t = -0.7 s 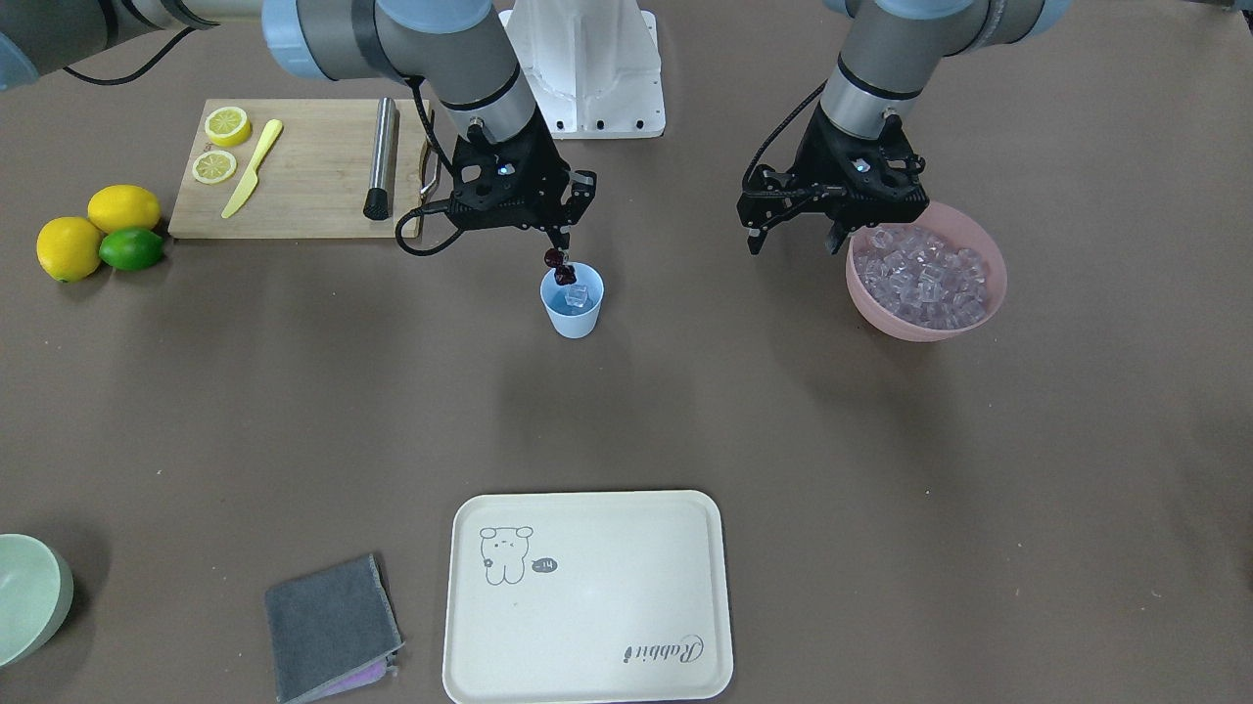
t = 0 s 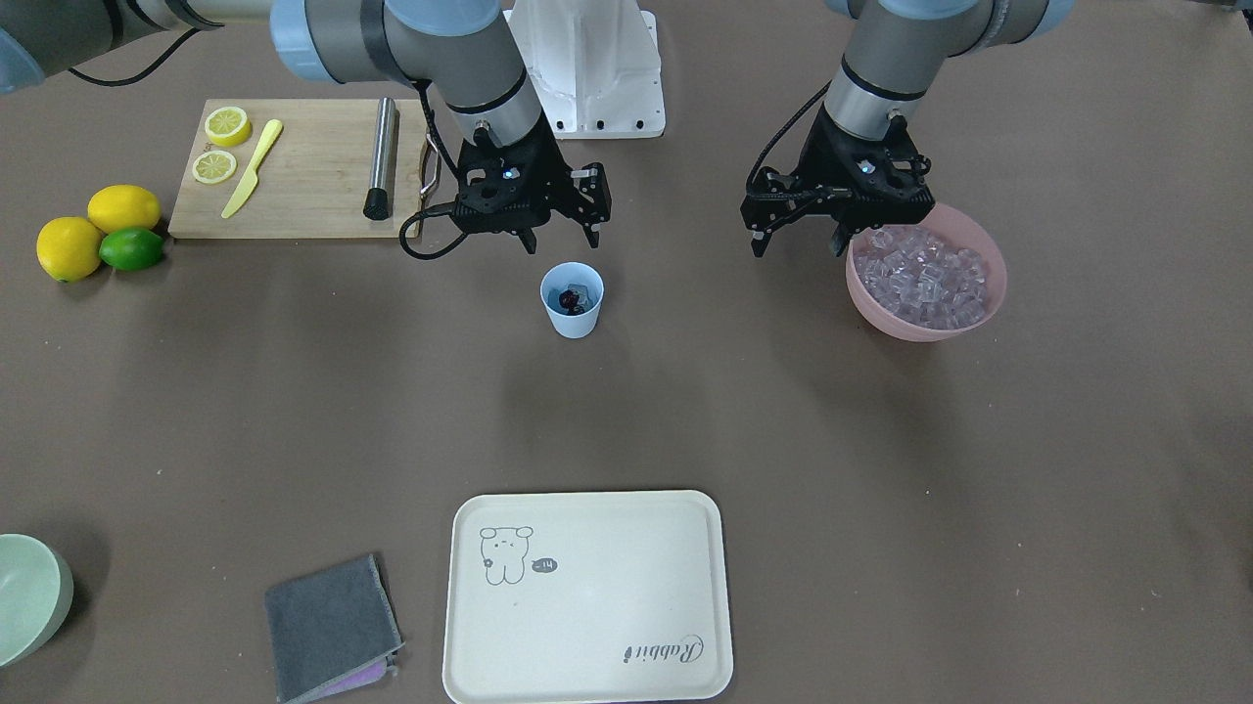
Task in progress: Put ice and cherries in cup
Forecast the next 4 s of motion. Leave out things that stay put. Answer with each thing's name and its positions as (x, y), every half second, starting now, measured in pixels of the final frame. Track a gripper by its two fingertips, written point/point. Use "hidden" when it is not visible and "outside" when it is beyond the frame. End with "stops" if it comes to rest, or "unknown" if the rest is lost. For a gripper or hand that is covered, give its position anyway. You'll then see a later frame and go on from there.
robot's left gripper: (830, 254)/(758, 254) (942, 269)/(866, 267) outside/(1171, 231) outside outside outside stops
robot's right gripper: (590, 247)/(537, 252) (439, 277)/(371, 284) (69, 285)/outside outside outside outside outside outside outside

